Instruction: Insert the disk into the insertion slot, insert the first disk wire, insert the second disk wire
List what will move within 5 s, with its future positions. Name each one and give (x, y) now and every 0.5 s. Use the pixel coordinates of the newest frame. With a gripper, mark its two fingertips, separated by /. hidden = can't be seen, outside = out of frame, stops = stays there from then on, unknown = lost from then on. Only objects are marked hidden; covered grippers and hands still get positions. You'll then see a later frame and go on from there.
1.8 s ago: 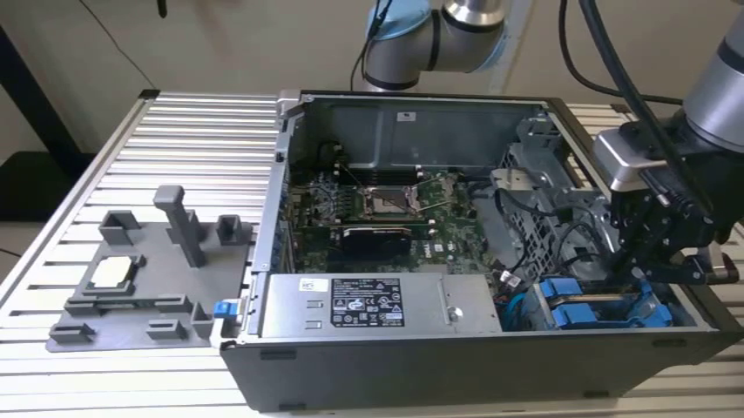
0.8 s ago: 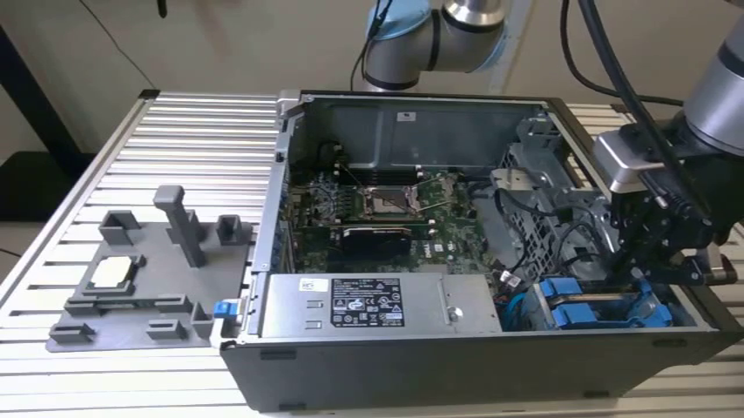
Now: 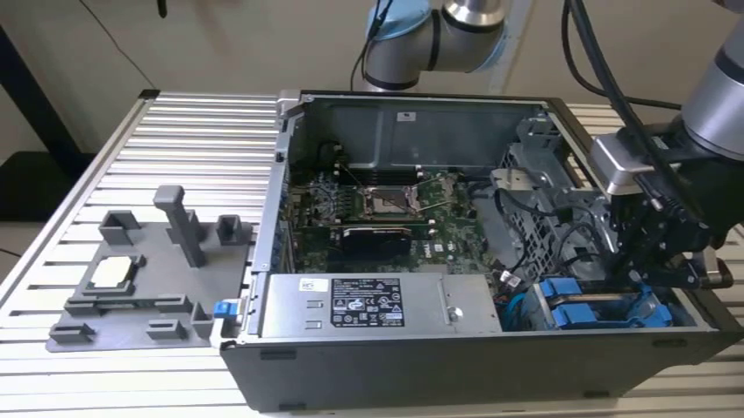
gripper: (619, 273)/(623, 281) (617, 274)/(622, 282) (616, 270)/(625, 284) (623, 263)/(632, 277) (630, 254)/(639, 268) (639, 242)/(649, 257) (648, 230)/(659, 245) (649, 228)/(660, 243) (648, 227)/(659, 241) (640, 216)/(650, 229) (631, 205)/(641, 218)

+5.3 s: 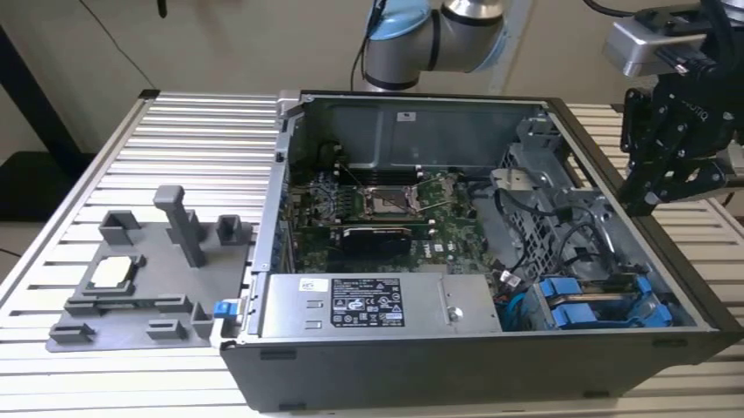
gripper: (627, 199)/(636, 212) (624, 196)/(634, 208) (621, 196)/(630, 208) (616, 196)/(625, 209) (610, 198)/(619, 210) (599, 198)/(608, 210) (587, 196)/(596, 207) (581, 192)/(590, 203) (573, 191)/(582, 201) (565, 191)/(574, 202) (561, 192)/(570, 203)

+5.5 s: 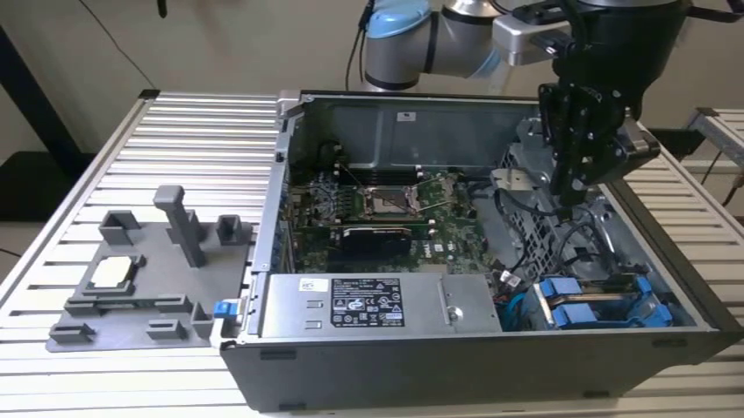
gripper: (561, 192)/(570, 203) (560, 194)/(569, 204) (560, 197)/(570, 207) (561, 200)/(572, 210) (560, 202)/(570, 212) (557, 205)/(567, 216) (555, 209)/(566, 219) (555, 211)/(566, 221) stops

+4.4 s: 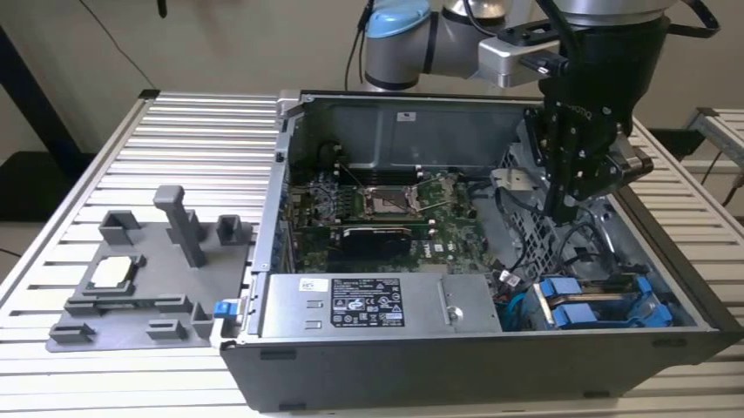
black disk cable with connector: (529, 210) (529, 210) (531, 212) (534, 216) (540, 222) (547, 227) (554, 230) (560, 232) (560, 232) (557, 228) (552, 221)
gripper: (557, 214)/(562, 219) (558, 215)/(562, 219) (559, 216)/(563, 220) (566, 228)/(571, 232) (576, 241)/(581, 245) (588, 251)/(593, 255) (601, 256)/(606, 260) (608, 259)/(614, 264) (608, 259)/(613, 264) (601, 250)/(606, 255) (594, 239)/(598, 244)

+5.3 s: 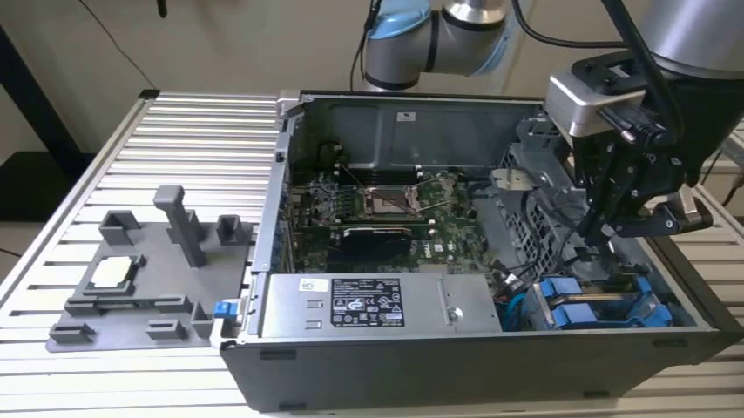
gripper: (591, 235)/(595, 239) (588, 234)/(592, 239) (585, 236)/(589, 241) (585, 237)/(589, 242) (589, 240)/(592, 245) (593, 243)/(596, 248) (597, 246)/(600, 251) (600, 250)/(603, 255) (599, 245)/(602, 250) (598, 243)/(601, 249) (602, 250)/(605, 255)

